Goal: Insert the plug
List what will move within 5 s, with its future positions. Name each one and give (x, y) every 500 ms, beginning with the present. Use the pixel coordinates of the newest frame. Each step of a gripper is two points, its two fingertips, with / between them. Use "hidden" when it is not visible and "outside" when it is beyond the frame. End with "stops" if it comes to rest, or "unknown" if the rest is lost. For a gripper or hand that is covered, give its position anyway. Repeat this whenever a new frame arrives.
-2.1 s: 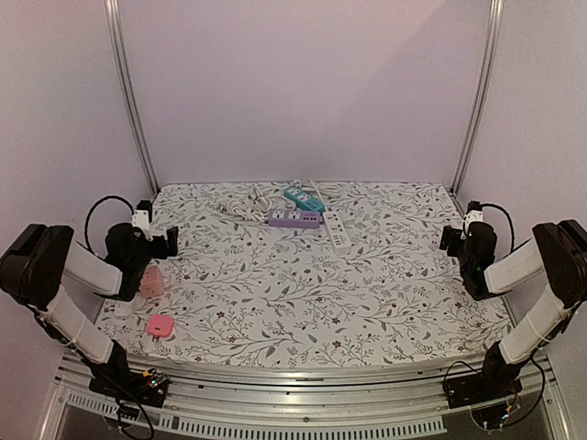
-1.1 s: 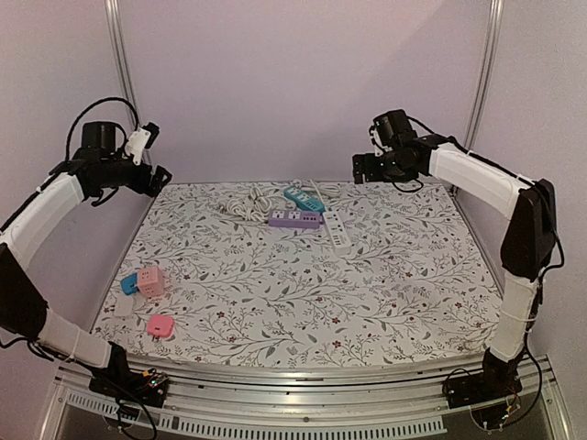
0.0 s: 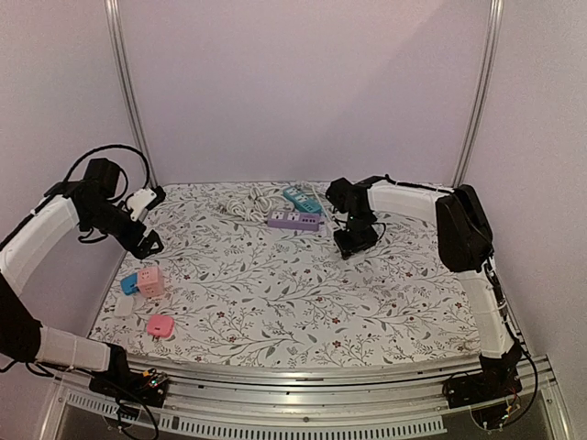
white power strip: (343, 235) (337, 283) (333, 321) (333, 320) (334, 323) stops
purple power strip: (293, 221) (280, 235) (267, 246) (261, 248) stops
light pink cube socket: (150, 281) (150, 281) (150, 281) (151, 281) (154, 273) (166, 232) (185, 194) (221, 193) (249, 196) (253, 195) (274, 209)
robot's left gripper: (140, 228)/(161, 249) (142, 257)/(152, 287) (143, 261)/(148, 293) (148, 266)/(151, 296) (147, 272)/(150, 290) (162, 211)/(169, 230) (154, 175)/(162, 204) (220, 174)/(227, 209) (237, 182)/(246, 219) (242, 179)/(254, 214) (238, 173)/(256, 228)
robot's right gripper: (345, 258)/(360, 251) (348, 307)/(355, 292) (354, 329)/(350, 313) (351, 325)/(342, 291) (336, 292)/(336, 251) (319, 201)/(348, 175) (312, 161)/(341, 162) (291, 171)/(325, 173) (263, 191)/(291, 185) (238, 199)/(266, 194) (251, 203)/(270, 199)

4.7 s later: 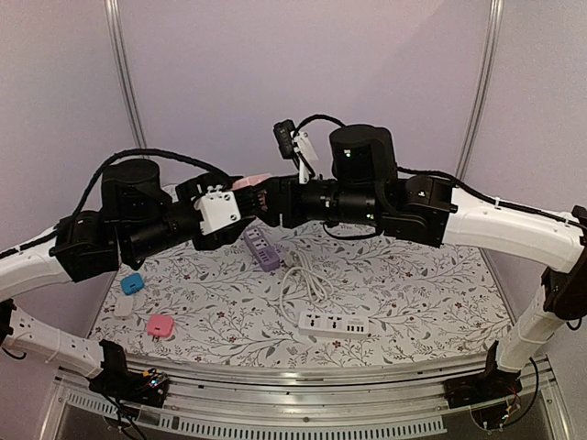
light pink cube socket: (253, 195) (293, 222) (327, 247) (343, 274) (336, 281) (312, 275) (287, 268) (278, 262) (277, 260) (275, 250) (268, 240)
robot's left gripper: (242, 181)/(253, 215) (215, 178)/(234, 239) (210, 233)/(224, 286) (204, 248)/(221, 296) (204, 253)/(221, 301) (232, 256)/(242, 306) (263, 247)/(271, 301) (268, 243)/(275, 289) (268, 244)/(274, 283) (264, 239)/(272, 277) (254, 221)/(266, 257)
robot's right gripper: (242, 197)/(261, 193) (287, 226)/(298, 217) (324, 251)/(332, 236) (340, 274)/(365, 272) (322, 280)/(343, 275) (309, 285)/(299, 253) (289, 287)/(274, 251) (284, 283)/(271, 246) (283, 281)/(270, 244) (279, 277)/(268, 239) (257, 226)/(283, 190)

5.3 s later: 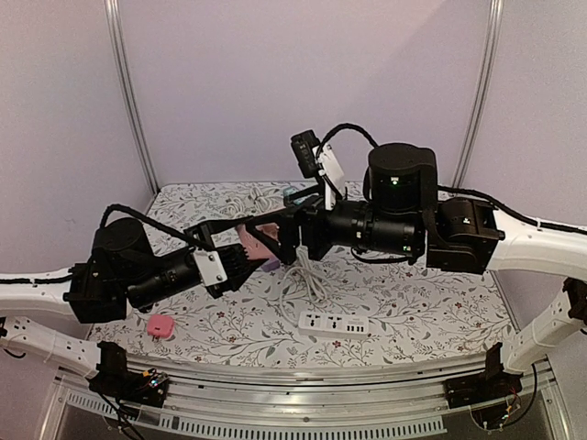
light pink cube socket: (261, 238) (265, 235) (302, 272) (334, 310) (336, 309) (337, 310) (338, 312) (334, 313) stops
robot's left gripper: (252, 219)/(265, 254) (253, 220)/(266, 255) (234, 246)/(253, 295) (187, 254)/(217, 274) (188, 255)/(217, 273) (187, 253)/(216, 270) (187, 252)/(215, 269) (186, 251)/(215, 268) (182, 246)/(211, 264) (179, 232)/(208, 252) (179, 227)/(203, 262)
robot's right gripper: (246, 225)/(284, 202) (257, 239)/(277, 228) (312, 266)/(323, 247) (338, 324)/(337, 303) (339, 320)/(337, 299) (338, 321)/(337, 301) (342, 322)/(342, 302) (340, 329)/(341, 309) (332, 331)/(334, 310) (329, 338)/(333, 303) (319, 311)/(325, 271)

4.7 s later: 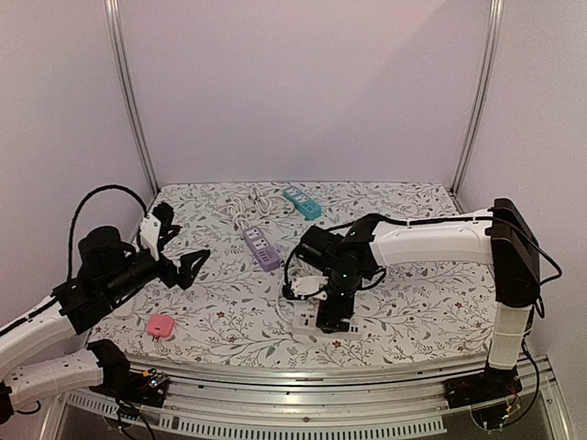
flat pink plug adapter: (160, 325) (160, 325) (160, 325) (160, 325) (160, 325) (161, 325) (166, 311) (190, 281) (225, 247) (244, 232) (305, 263)
robot's left gripper: (179, 228)/(208, 251) (172, 242)/(191, 278) (142, 297)/(147, 332) (148, 306)/(141, 338) (157, 307)/(148, 335) (157, 315)/(150, 336) (160, 317)/(154, 335) (179, 232)/(177, 257) (228, 216)/(226, 243) (234, 217)/(232, 244) (260, 230)/(265, 281)
robot's right gripper: (326, 332)/(331, 296) (318, 296)/(326, 255) (301, 269)/(321, 233) (294, 277)/(315, 245) (292, 284)/(313, 252) (290, 287)/(311, 256) (289, 285)/(311, 254) (295, 220)/(321, 213) (246, 239)/(264, 232) (247, 240)/(250, 239) (308, 280)/(310, 276)

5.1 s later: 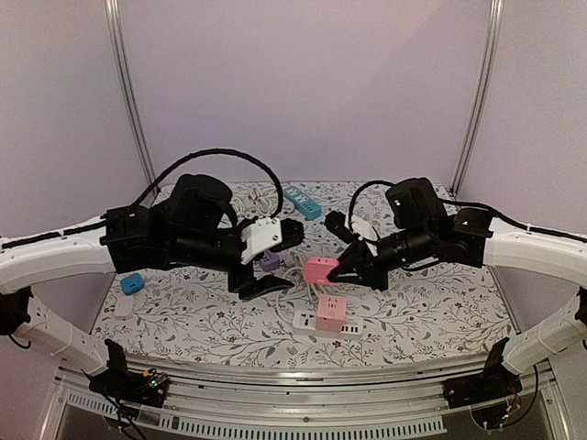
flat pink plug adapter: (321, 270) (340, 280) (342, 281) (343, 283) (340, 286) (338, 287) (336, 288) (336, 292) stops
robot's left gripper: (287, 246)/(292, 285) (330, 262)/(337, 291) (328, 267)/(332, 287) (334, 274)/(336, 297) (327, 270)/(328, 299) (322, 286)/(323, 309) (332, 288)/(332, 293) (329, 291)/(330, 296) (330, 292)/(330, 297) (330, 285)/(331, 290) (326, 294)/(327, 297)
robot's right gripper: (328, 278)/(329, 273) (348, 286)/(348, 280) (350, 288)/(350, 282) (350, 288)/(350, 283) (349, 292)/(349, 286) (346, 290)/(345, 285) (345, 293)/(345, 288) (342, 298)/(342, 294) (343, 299)/(343, 294) (342, 293)/(342, 288) (339, 301)/(339, 298)

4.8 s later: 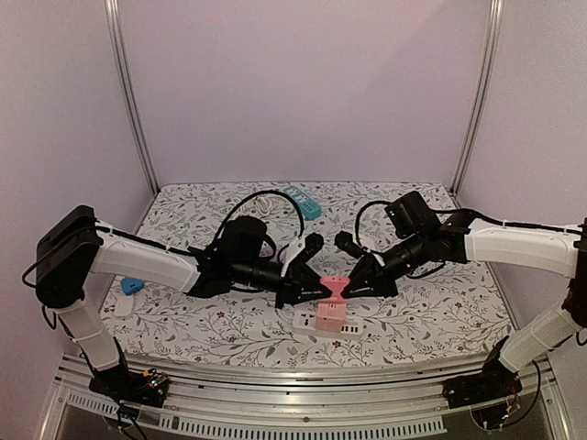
flat pink plug adapter: (335, 288) (330, 301) (326, 310) (328, 305) (331, 300) (334, 291) (345, 248) (347, 243) (350, 239) (349, 240) (345, 247)
robot's left gripper: (329, 287)/(330, 291) (321, 298)/(323, 301) (322, 310)/(323, 313) (322, 304)/(323, 308) (325, 298)/(326, 302) (326, 291)/(327, 296) (338, 238)/(338, 244) (341, 241)/(340, 247) (345, 237)/(345, 243) (343, 238)/(343, 244) (338, 247)/(339, 254)
robot's right gripper: (341, 295)/(341, 291) (334, 305)/(334, 303) (335, 317)/(336, 315) (336, 310)/(338, 307) (340, 304)/(342, 300) (338, 300)/(341, 291) (361, 292)/(362, 250) (344, 277)/(345, 251) (339, 265)/(339, 262) (342, 281)/(342, 271) (364, 296)/(370, 266)

